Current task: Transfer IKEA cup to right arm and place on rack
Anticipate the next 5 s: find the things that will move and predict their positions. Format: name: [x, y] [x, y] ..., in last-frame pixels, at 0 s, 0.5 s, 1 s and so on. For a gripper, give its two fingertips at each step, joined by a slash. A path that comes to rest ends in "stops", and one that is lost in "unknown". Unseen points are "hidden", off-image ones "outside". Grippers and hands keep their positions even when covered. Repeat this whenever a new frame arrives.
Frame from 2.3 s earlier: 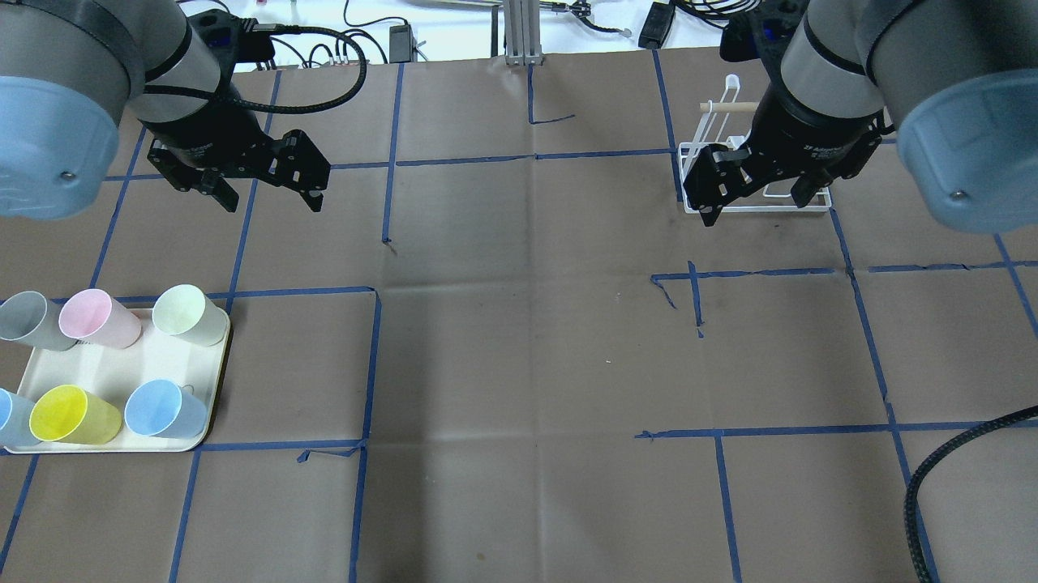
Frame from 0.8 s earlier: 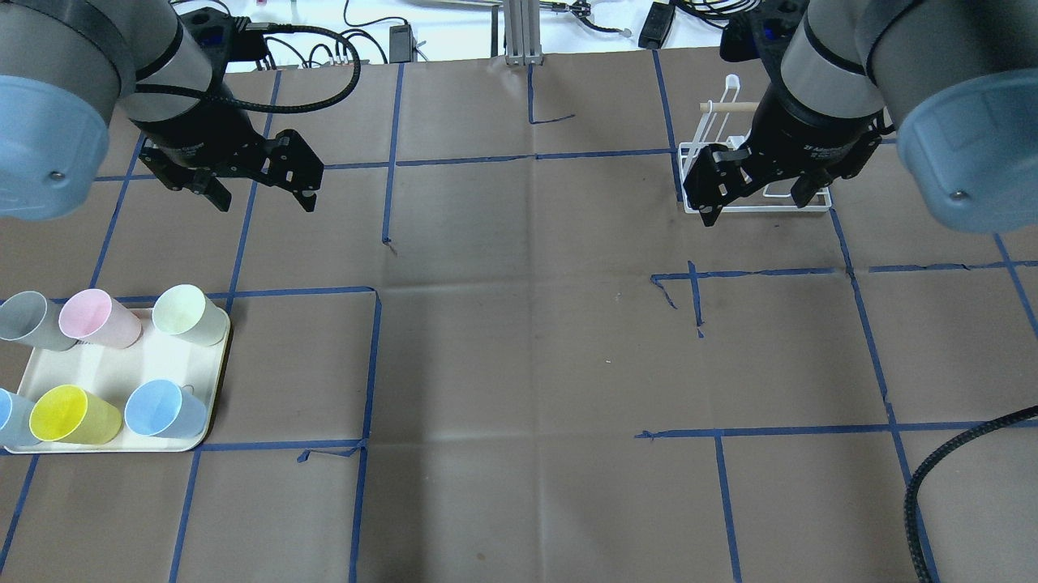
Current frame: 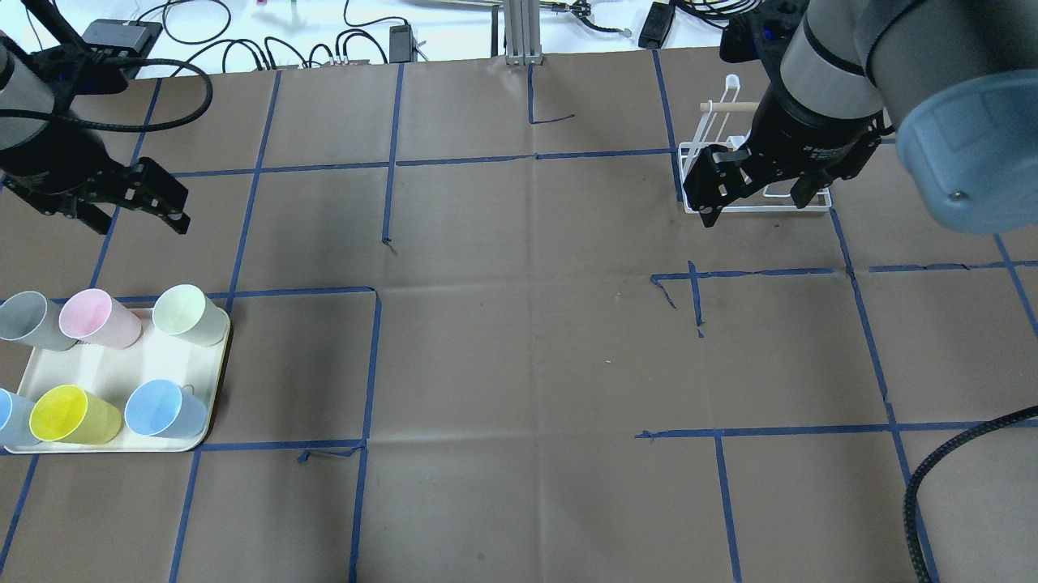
white plastic cup: [191, 316] [191, 316] [191, 316] [191, 316] [191, 316] [189, 319] [179, 316] [165, 297] [151, 230] [160, 150] [244, 118]
robot's left gripper: [110, 229]/[183, 228] [92, 250]/[162, 250] [139, 278]/[201, 278] [168, 300]/[226, 300] [170, 317]/[226, 315] [168, 320]/[222, 317] [192, 317]/[202, 316] [177, 287]/[179, 287] [133, 208]/[135, 208] [168, 140]/[170, 140] [261, 95]/[262, 95]
robot's right gripper: [708, 219]/[791, 203] [706, 220]/[789, 203] [706, 221]/[789, 205] [706, 221]/[788, 205] [705, 221]/[787, 206] [705, 221]/[788, 205] [705, 221]/[787, 205] [703, 218]/[785, 202] [647, 169]/[721, 173] [600, 127]/[654, 172] [586, 117]/[608, 185]

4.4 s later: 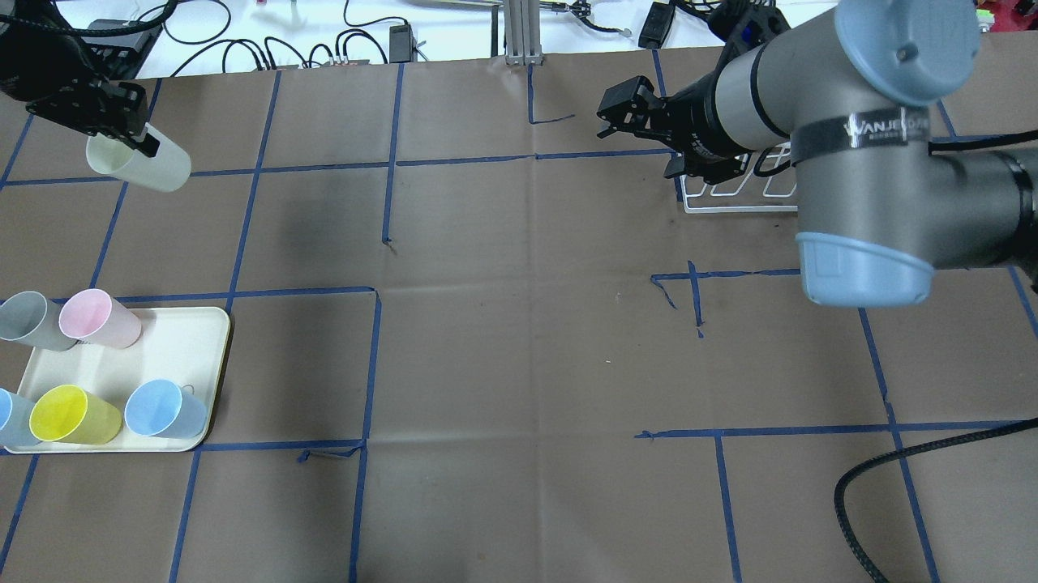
white plastic cup: [140, 157] [224, 126] [309, 94] [388, 71] [443, 92] [500, 113] stops
robot's left gripper: [149, 153]/[150, 153] [241, 101]/[242, 101] [322, 82]/[323, 82] [400, 101]/[401, 102] [459, 119]/[460, 120] [500, 143]/[501, 144] stops
robot's right gripper: [606, 132]/[667, 168] [587, 119]/[616, 183] [580, 112]/[590, 189] [578, 110]/[587, 187] [580, 112]/[589, 188] [589, 109]/[598, 183] [576, 113]/[587, 185] [541, 102]/[558, 173] [525, 93]/[543, 164] [515, 87]/[534, 156] [503, 85]/[523, 154]

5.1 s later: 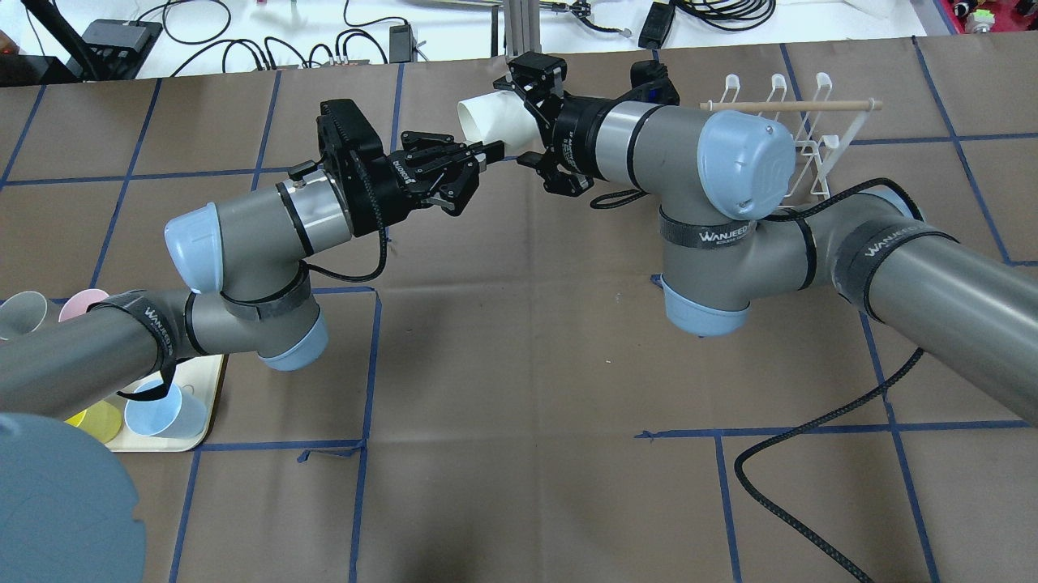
white plastic cup: [503, 120] [502, 122] [501, 125] [501, 125] [501, 126] [509, 123] [547, 105] [585, 87] [634, 71] [685, 56] [730, 42]
robot's left gripper: [502, 146]/[503, 147] [503, 146]/[504, 147] [502, 145]/[504, 146] [489, 131]/[500, 141] [468, 121]/[502, 151] [428, 108]/[469, 142] [349, 92]/[386, 121] [309, 77]/[351, 87] [305, 94]/[359, 90] [299, 153]/[361, 149] [257, 206]/[332, 200]
robot's right gripper: [502, 85]/[522, 154] [501, 89]/[520, 153] [499, 97]/[515, 147] [499, 96]/[515, 147] [498, 96]/[514, 147] [498, 96]/[513, 147] [516, 85]/[530, 137] [579, 53]/[597, 100] [623, 43]/[660, 69] [696, 13]/[742, 22] [725, 16]/[773, 12]

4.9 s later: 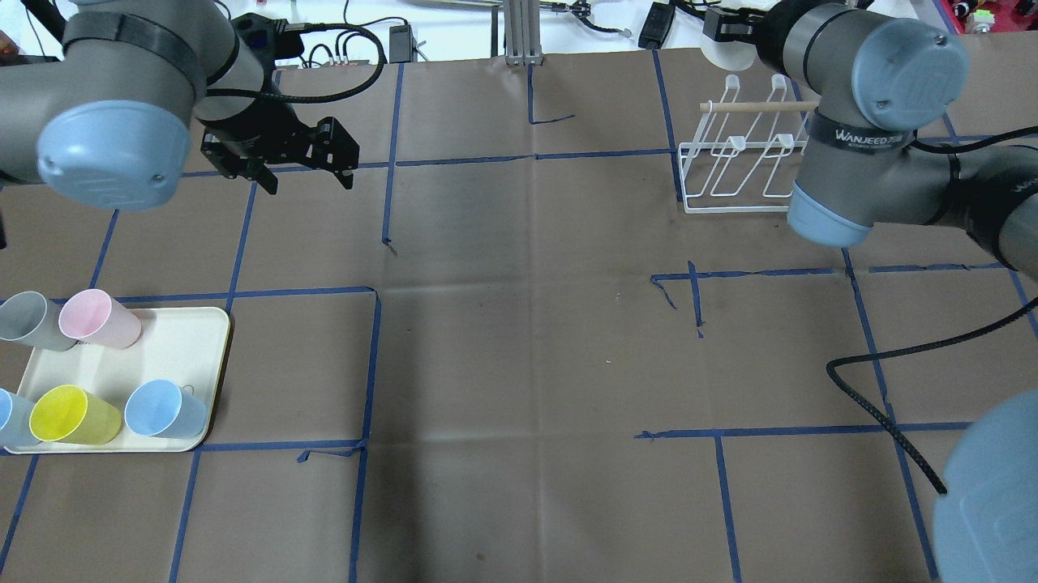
white plastic cup: [730, 42] [732, 44] [734, 45] [733, 65] [729, 83] [725, 95] [722, 102] [722, 102] [722, 102] [722, 102] hidden
light blue plastic cup: [165, 410] [165, 410] [165, 410] [165, 410] [165, 410] [165, 410] [165, 410] [165, 410] [164, 413] [152, 408] [104, 318]
robot's left gripper: [261, 202]/[334, 196] [236, 228]/[315, 223] [166, 262]/[246, 257] [68, 332]/[141, 329] [74, 354]/[141, 349] [123, 379]/[184, 372] [150, 402]/[210, 396] [158, 417]/[218, 412] [163, 419]/[199, 416] [165, 400]/[167, 400] [121, 319]/[123, 319]
robot's right gripper: [724, 14]/[773, 12] [724, 19]/[771, 13] [719, 29]/[765, 22] [716, 48]/[760, 41] [714, 59]/[759, 52] [709, 59]/[768, 50] [715, 24]/[778, 14] outside outside outside/[627, 41] [562, 13]/[581, 89]

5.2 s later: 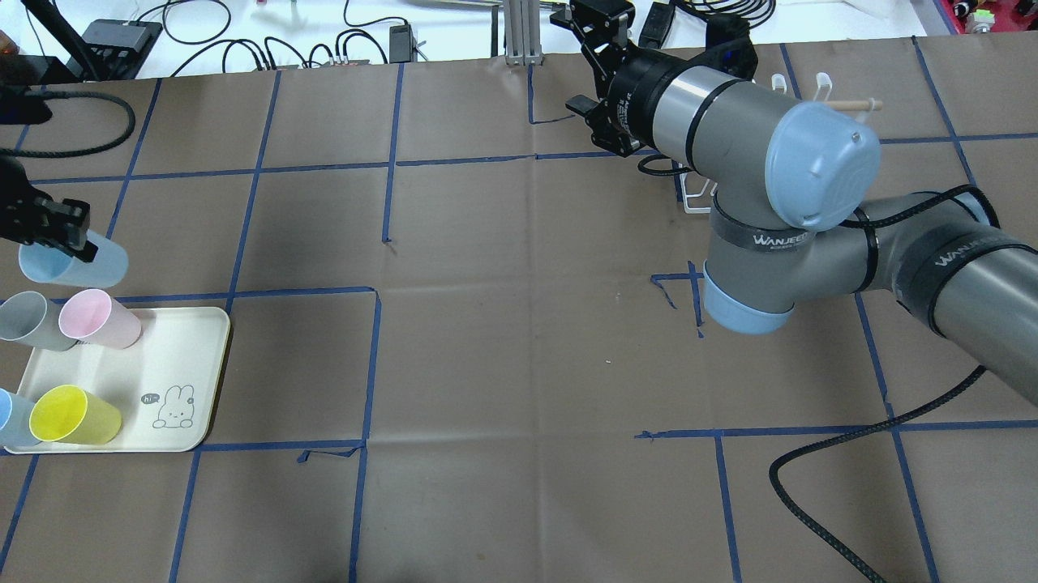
light blue plastic cup: [75, 259] [106, 158] [147, 91] [251, 40] [330, 30] [380, 38] [441, 55] [483, 65] [499, 69] stops
robot's left gripper: [93, 265]/[95, 265] [91, 155]/[93, 155] [170, 73]/[171, 73] [254, 46]/[255, 46] [347, 51]/[348, 52] [392, 67]/[393, 68] [456, 87]/[457, 88] [499, 94]/[500, 95] [501, 95]/[502, 95] stops
robot's right gripper: [559, 20]/[573, 98] [561, 31]/[572, 107] [562, 30]/[573, 106] [563, 27]/[574, 103] [564, 27]/[574, 103] [563, 35]/[573, 110] [565, 39]/[575, 113] [563, 45]/[574, 118] [554, 51]/[566, 123] [532, 42]/[546, 113] [523, 31]/[537, 102]

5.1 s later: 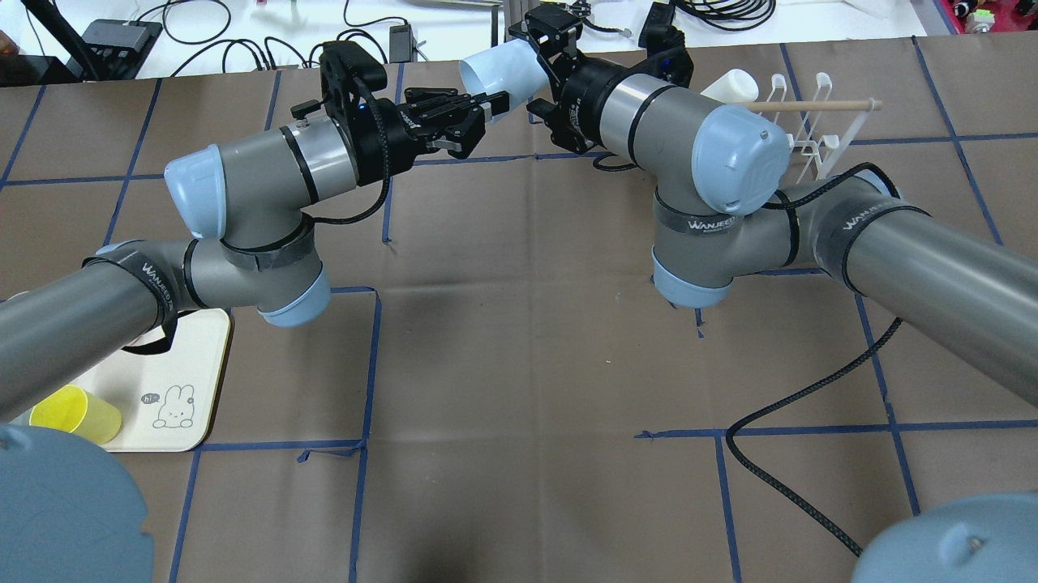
light blue plastic cup: [504, 73] [502, 75] [501, 76] [500, 76] [500, 76] [500, 76] [502, 74] [527, 62] [620, 34] [723, 28] [814, 23]
robot's left gripper: [506, 98]/[507, 99] [506, 98]/[507, 99] [506, 98]/[507, 98] [504, 94]/[508, 96] [491, 81]/[507, 91] [470, 69]/[498, 85] [431, 69]/[474, 94] [353, 82]/[393, 103] [297, 100]/[342, 102] [294, 135]/[345, 123] [282, 156]/[345, 147]
robot's right gripper: [519, 31]/[534, 101] [507, 31]/[523, 100] [500, 36]/[516, 101] [497, 42]/[510, 93] [497, 42]/[510, 93] [497, 42]/[510, 93] [497, 41]/[510, 92] [514, 26]/[528, 77] outside/[638, 28] outside outside

